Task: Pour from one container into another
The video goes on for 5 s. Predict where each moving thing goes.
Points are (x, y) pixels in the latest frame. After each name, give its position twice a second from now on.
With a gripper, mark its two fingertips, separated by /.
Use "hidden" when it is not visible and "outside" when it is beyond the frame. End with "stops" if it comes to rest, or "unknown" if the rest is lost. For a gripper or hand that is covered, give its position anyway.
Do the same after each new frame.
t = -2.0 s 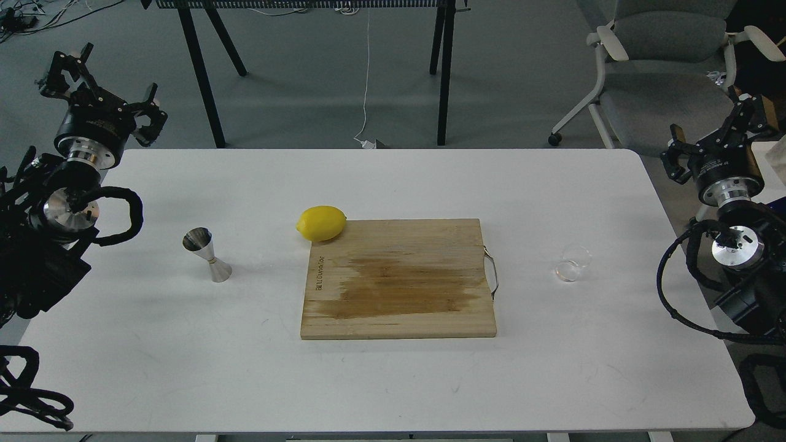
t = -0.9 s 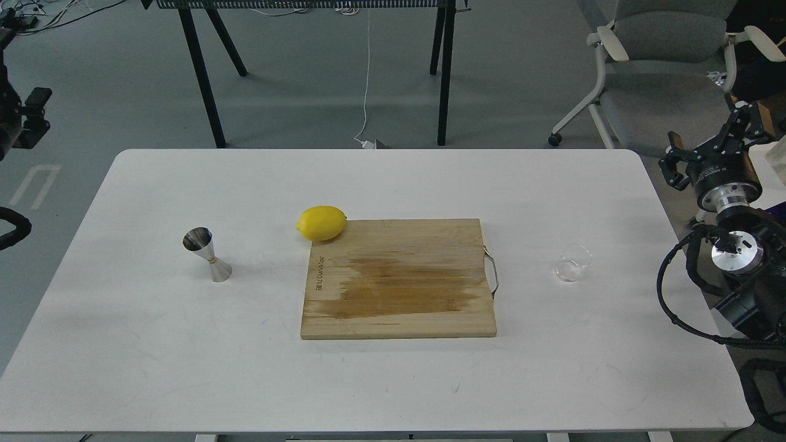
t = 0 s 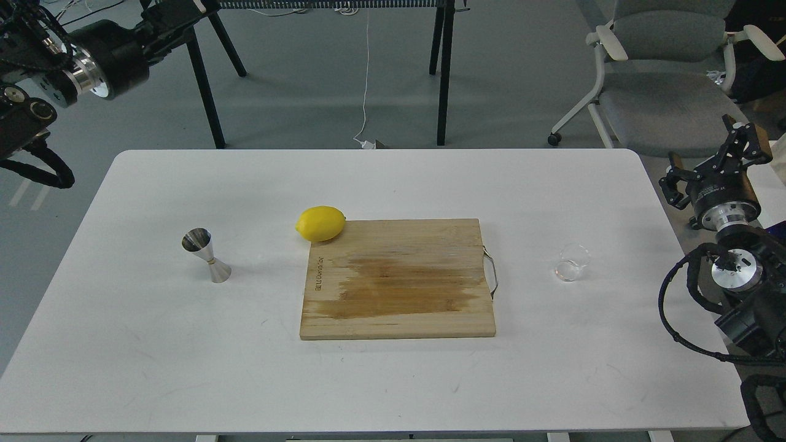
robot's left gripper: (207, 2)/(179, 25) (156, 75)/(110, 73) (159, 203)/(116, 196) (182, 275)/(143, 272) (204, 276)/(167, 276) (214, 263)/(178, 264) (229, 262)/(193, 263) (230, 257)/(194, 258) (234, 246)/(200, 247) (238, 247)/(208, 248) (234, 247)/(211, 248)
robot's right gripper: (729, 120)/(677, 153) (726, 141)/(677, 173) (725, 144)/(676, 176) (723, 156)/(675, 187) (724, 159)/(677, 191) (724, 160)/(676, 191) (724, 161)/(676, 192) (724, 165)/(676, 197) (724, 168)/(676, 199) stops

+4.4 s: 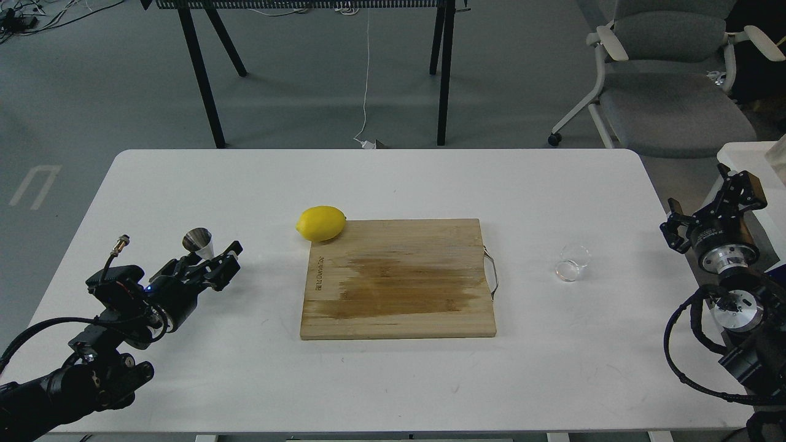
steel jigger: (206, 254) (205, 254) (203, 253) (230, 231) (308, 176) (402, 189) (412, 236) (396, 259) (392, 264) (394, 270) (394, 270)
robot's left gripper: (239, 247)/(208, 248) (235, 246)/(210, 248) (222, 245)/(216, 245) (217, 237)/(215, 237) (297, 115)/(294, 115) (444, 195)/(441, 193) (432, 235)/(429, 232) (421, 258)/(412, 252) (419, 259)/(404, 248) (425, 268)/(395, 246) (434, 276)/(402, 252)
robot's right gripper: (724, 168)/(677, 199) (724, 171)/(677, 202) (724, 174)/(677, 205) (724, 175)/(677, 206) (724, 171)/(677, 202) (724, 178)/(677, 209) (715, 187)/(670, 217) (713, 187)/(668, 217) (714, 188)/(668, 218) (713, 191)/(668, 221) (713, 194)/(668, 224)

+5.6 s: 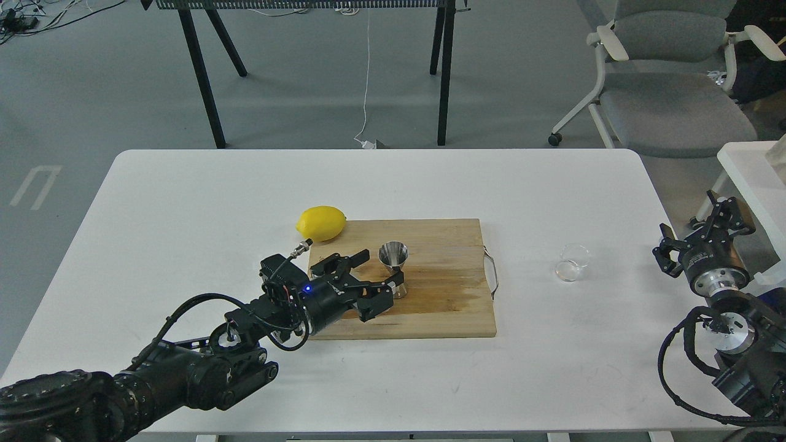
robot's left gripper: (403, 279)/(372, 257) (382, 287)/(352, 266) (280, 234)/(247, 228) (237, 196)/(225, 225) (213, 166)/(217, 206) (191, 146)/(205, 188) (189, 153)/(201, 196) (187, 158)/(199, 200) (185, 160)/(197, 202) (186, 166)/(197, 208) (185, 168)/(196, 210)
robot's right gripper: (713, 194)/(668, 224) (712, 196)/(667, 226) (726, 183)/(679, 214) (723, 213)/(676, 242) (649, 225)/(602, 254) (613, 267)/(569, 293) (608, 271)/(563, 290) (619, 274)/(572, 290) (617, 268)/(570, 283) (614, 265)/(567, 278) (608, 259)/(561, 272)

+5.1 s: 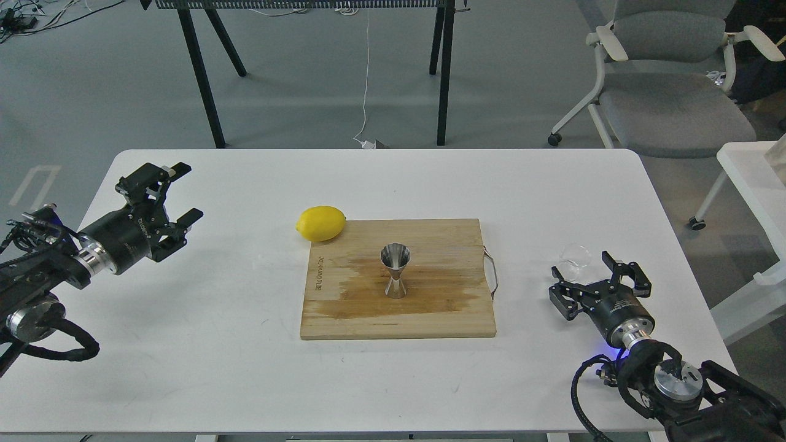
small clear glass cup: (572, 263) (573, 263) (575, 262) (574, 262) (573, 262) (568, 257) (551, 230) (509, 192) (457, 183) (429, 209) (413, 226)
robot's right gripper: (604, 256)/(558, 269) (595, 256)/(559, 267) (593, 255)/(562, 264) (587, 256)/(563, 263) (586, 258)/(564, 264) (580, 256)/(559, 263) (567, 227)/(545, 237) (522, 175)/(502, 194) (457, 162)/(444, 187) (435, 199)/(429, 225) (415, 209)/(414, 235)

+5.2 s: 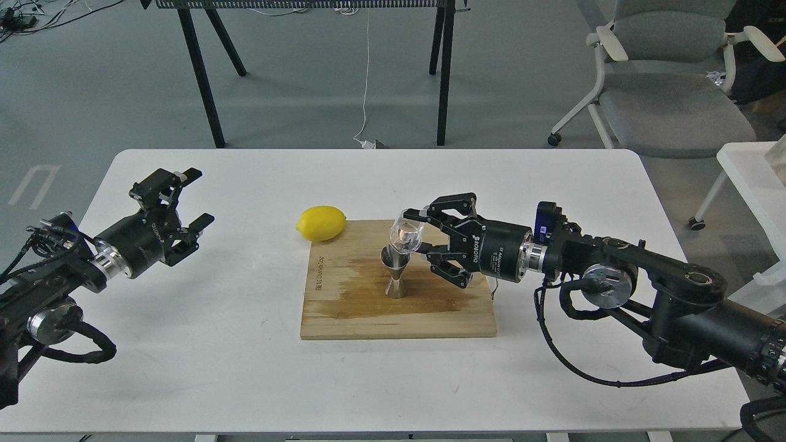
small clear glass cup: (407, 233) (394, 238) (392, 237) (385, 235) (380, 232) (383, 228) (386, 228) (388, 228) (389, 223) (402, 205) (482, 183)
robot's right gripper: (407, 216)/(407, 241) (392, 218)/(395, 242) (390, 224)/(396, 246) (385, 217)/(393, 237) (373, 217)/(384, 235) (376, 214)/(388, 232) (379, 218)/(391, 235) (379, 221)/(393, 235) (378, 218)/(392, 232) (398, 184)/(404, 207) (495, 159)/(479, 183)

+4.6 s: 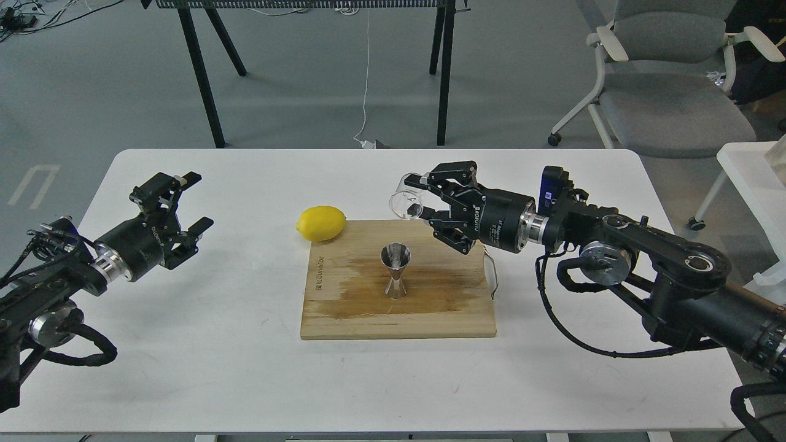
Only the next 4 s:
small clear glass cup: (408, 199) (513, 176) (597, 216) (594, 248) (595, 257) (596, 261) stops
robot's right gripper: (416, 179)/(415, 203) (531, 161)/(510, 181) (613, 215)/(587, 220) (605, 247)/(582, 248) (608, 258)/(583, 257) (611, 261)/(583, 261) (614, 263)/(576, 263) (611, 264)/(564, 265) (625, 239)/(574, 244)

